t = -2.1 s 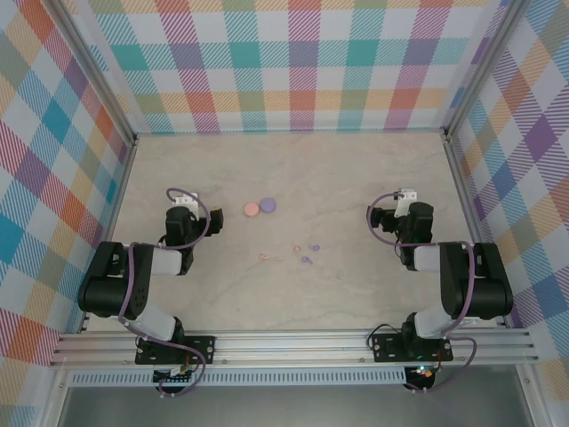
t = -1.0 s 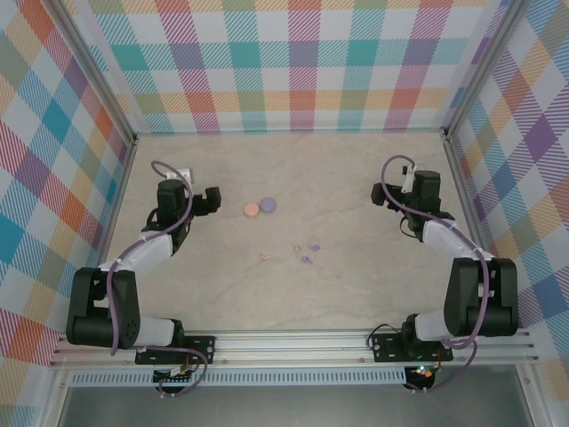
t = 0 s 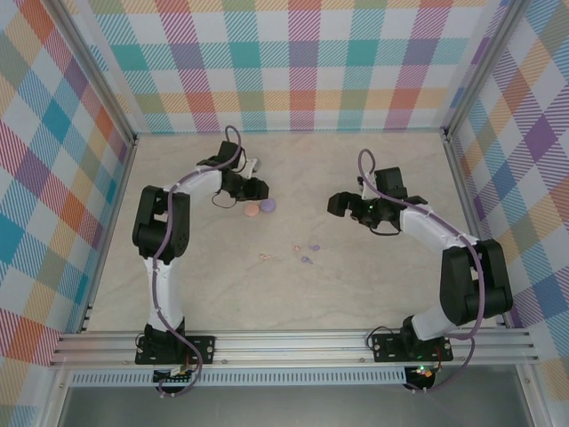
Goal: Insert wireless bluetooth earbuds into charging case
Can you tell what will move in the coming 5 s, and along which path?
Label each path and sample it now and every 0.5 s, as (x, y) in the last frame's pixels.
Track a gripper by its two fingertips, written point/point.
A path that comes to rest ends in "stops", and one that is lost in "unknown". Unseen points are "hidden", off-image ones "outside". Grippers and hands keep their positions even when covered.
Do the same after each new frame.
purple round charging case: (268, 205) (268, 205) (276, 209) (281, 210) stops
pink round charging case: (252, 209) (251, 212) (251, 217) (244, 219) stops
robot's left gripper: (259, 196)/(267, 196) (261, 201)/(269, 202) (270, 207)/(278, 208) (270, 210)/(279, 209) (269, 208)/(279, 206) (271, 208)/(279, 205) (273, 208)/(281, 205) (273, 210)/(281, 207) (275, 211)/(282, 208) (276, 211)/(283, 208) (280, 207)/(284, 206)
robot's right gripper: (332, 206)/(355, 213) (326, 208)/(349, 215) (318, 209)/(337, 215) (303, 207)/(311, 210) (290, 199)/(296, 202) (287, 206)/(291, 208) stops

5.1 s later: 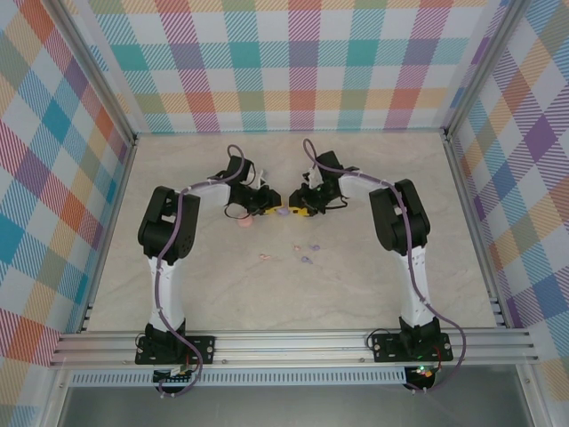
purple round charging case: (282, 210) (289, 199) (297, 188) (303, 182) (302, 183) (301, 185) (301, 187) (302, 189) (305, 191) stops
robot's left gripper: (279, 208)/(283, 206) (278, 195)/(281, 193) (291, 175)/(293, 176) (299, 179)/(301, 180) (298, 179)/(302, 182) (300, 185)/(304, 188) (301, 189)/(303, 191) (300, 191)/(302, 195) (303, 189)/(305, 194) (305, 192)/(307, 197) (307, 199)/(309, 203)
robot's right gripper: (289, 207)/(295, 210) (308, 186)/(316, 191) (308, 175)/(313, 175) (305, 179)/(308, 178) (306, 180)/(307, 180) (306, 182)/(307, 181) (305, 184)/(309, 182) (315, 184)/(325, 178) (313, 194)/(325, 188) (315, 192)/(328, 187) (322, 186)/(337, 182)

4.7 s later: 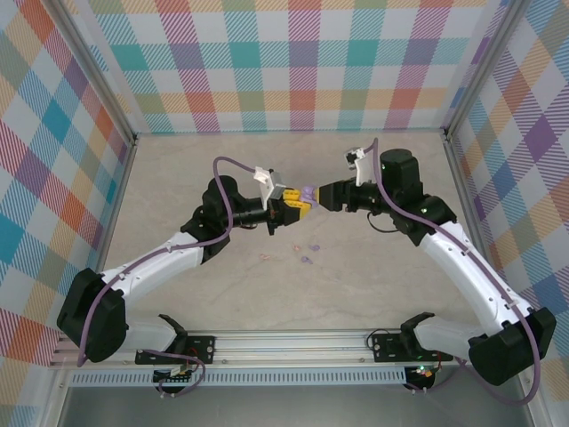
purple round charging case: (309, 197) (305, 195) (295, 193) (289, 193) (288, 195) (286, 198) (285, 198) stops
purple earbud: (315, 248) (315, 248) (315, 248) hidden hidden hidden hidden (307, 239) stops
robot's left gripper: (307, 198)/(309, 203) (304, 196)/(306, 200) (292, 195)/(294, 199) (284, 197)/(286, 201) (283, 199)/(286, 202) (283, 201)/(285, 205) (282, 201)/(284, 205) stops
robot's right gripper: (318, 188)/(332, 184) (332, 186)/(349, 182) (335, 228)/(346, 228) (318, 249)/(322, 250) (319, 253)/(321, 254) (317, 244)/(319, 244) (317, 234)/(319, 234) (312, 232)/(314, 232) (309, 229)/(318, 230) (304, 229)/(314, 230) (303, 233)/(313, 233)

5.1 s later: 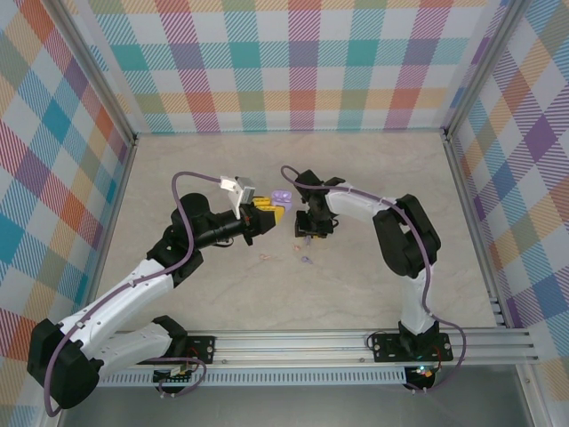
purple round charging case: (281, 200) (281, 201) (280, 203) (279, 203) (277, 203) (278, 206) (281, 213) (285, 215) (289, 216) (293, 217) (294, 217)
robot's left gripper: (278, 203)/(281, 207) (278, 203)/(281, 207) (277, 205)/(279, 209) (276, 207)/(279, 210) (272, 205)/(275, 208) (277, 210)/(281, 213) (279, 216)/(282, 218) (283, 217)/(286, 219) (288, 222)/(291, 225) stops
robot's right gripper: (303, 233)/(313, 234) (303, 235)/(313, 235) (304, 235)/(313, 235) (306, 236)/(313, 235) (310, 234)/(316, 234) (325, 232)/(331, 233) (328, 225)/(334, 225) (328, 210)/(333, 210) (321, 202)/(326, 201) (307, 204)/(313, 203) (306, 199)/(311, 197)

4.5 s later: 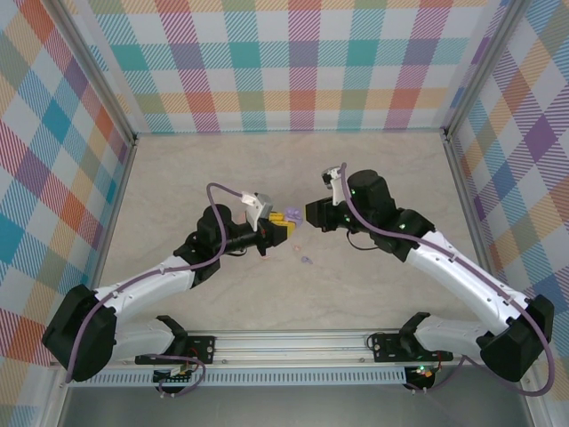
robot's right gripper: (307, 204)/(312, 202) (306, 199)/(311, 197) (303, 197)/(309, 195) (301, 199)/(306, 197) (300, 200)/(306, 197) (299, 201)/(305, 199) (297, 203)/(304, 200) (294, 204)/(308, 199) (296, 205)/(310, 200) stops

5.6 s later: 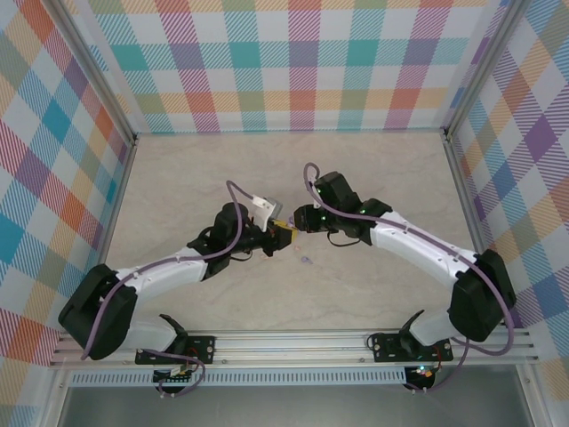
purple round charging case: (292, 224) (293, 231) (285, 227) (276, 223) stops
robot's left gripper: (292, 227)/(296, 230) (293, 235)/(297, 237) (287, 232)/(291, 234) (276, 225)/(280, 227) (268, 222)/(273, 224) stops
robot's right gripper: (299, 215)/(307, 214) (308, 235)/(315, 234) (315, 236)/(323, 236) (303, 226)/(312, 226) (302, 226)/(308, 226) (299, 218)/(308, 219) (298, 216)/(306, 216) (300, 216)/(307, 215) (300, 216)/(307, 215) (301, 216)/(305, 215) (314, 214)/(317, 215)

